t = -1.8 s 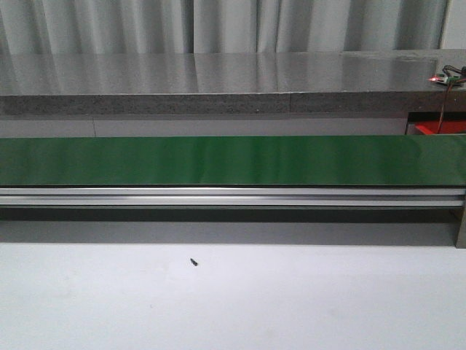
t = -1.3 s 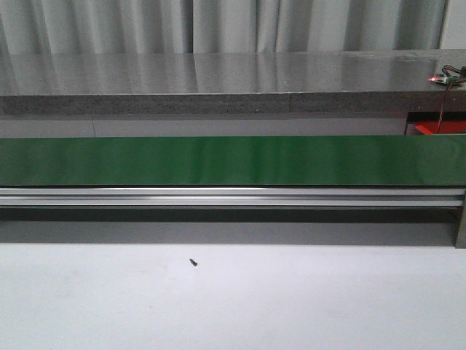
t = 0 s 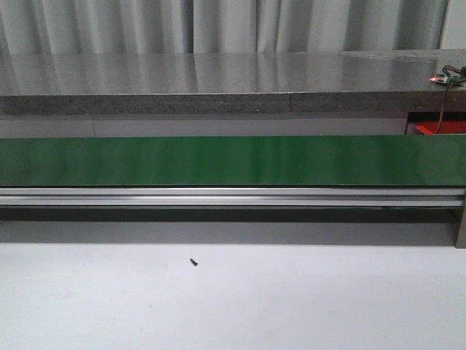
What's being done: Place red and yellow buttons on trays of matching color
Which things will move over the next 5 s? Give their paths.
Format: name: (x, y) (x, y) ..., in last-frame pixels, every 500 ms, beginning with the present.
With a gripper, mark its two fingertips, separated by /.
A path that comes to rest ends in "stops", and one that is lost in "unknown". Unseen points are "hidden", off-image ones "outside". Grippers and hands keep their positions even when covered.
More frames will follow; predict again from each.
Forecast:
yellow push button: hidden hidden hidden (4, 161) (13, 145) (33, 143) (58, 143) (84, 143) (112, 143) (141, 143) (168, 143)

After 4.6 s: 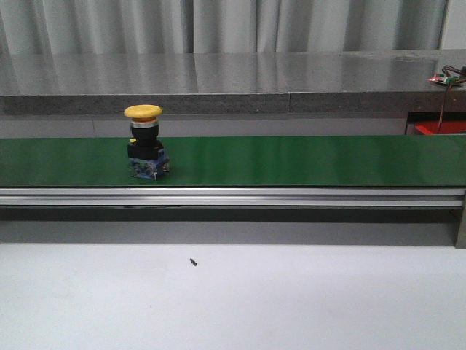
yellow push button: (146, 143) (173, 143) (200, 143) (226, 143) (253, 143) (282, 143) (310, 142) (339, 142) (417, 122) hidden hidden
yellow push button: hidden hidden (3, 156) (11, 143) (28, 140) (54, 139) (80, 139) (106, 139) (133, 139) (161, 139) (187, 139)
robot's right gripper: outside outside outside outside outside outside (319, 80)/(371, 77) (325, 122)/(362, 119) (386, 84)/(417, 84) outside outside

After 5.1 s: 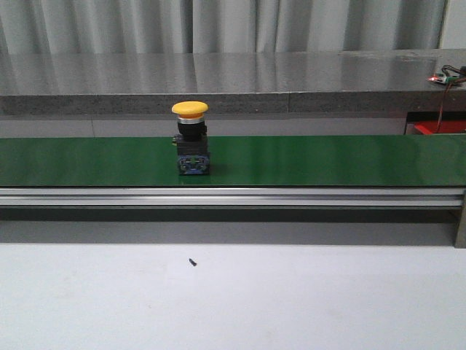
yellow push button: (191, 139) (217, 139) (243, 139) (272, 138) (301, 138) (329, 138) (366, 127) (436, 89) hidden hidden hidden
robot's right gripper: outside outside outside outside (353, 72)/(395, 74) (316, 103)/(356, 105) (332, 131)/(359, 129) (442, 72)/outside outside outside outside

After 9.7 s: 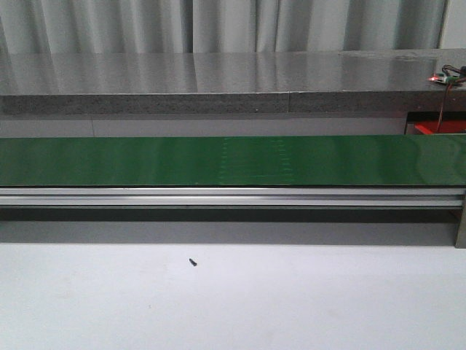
red push button: hidden hidden hidden hidden hidden hidden hidden (1, 150) (7, 136) (25, 131) (49, 131)

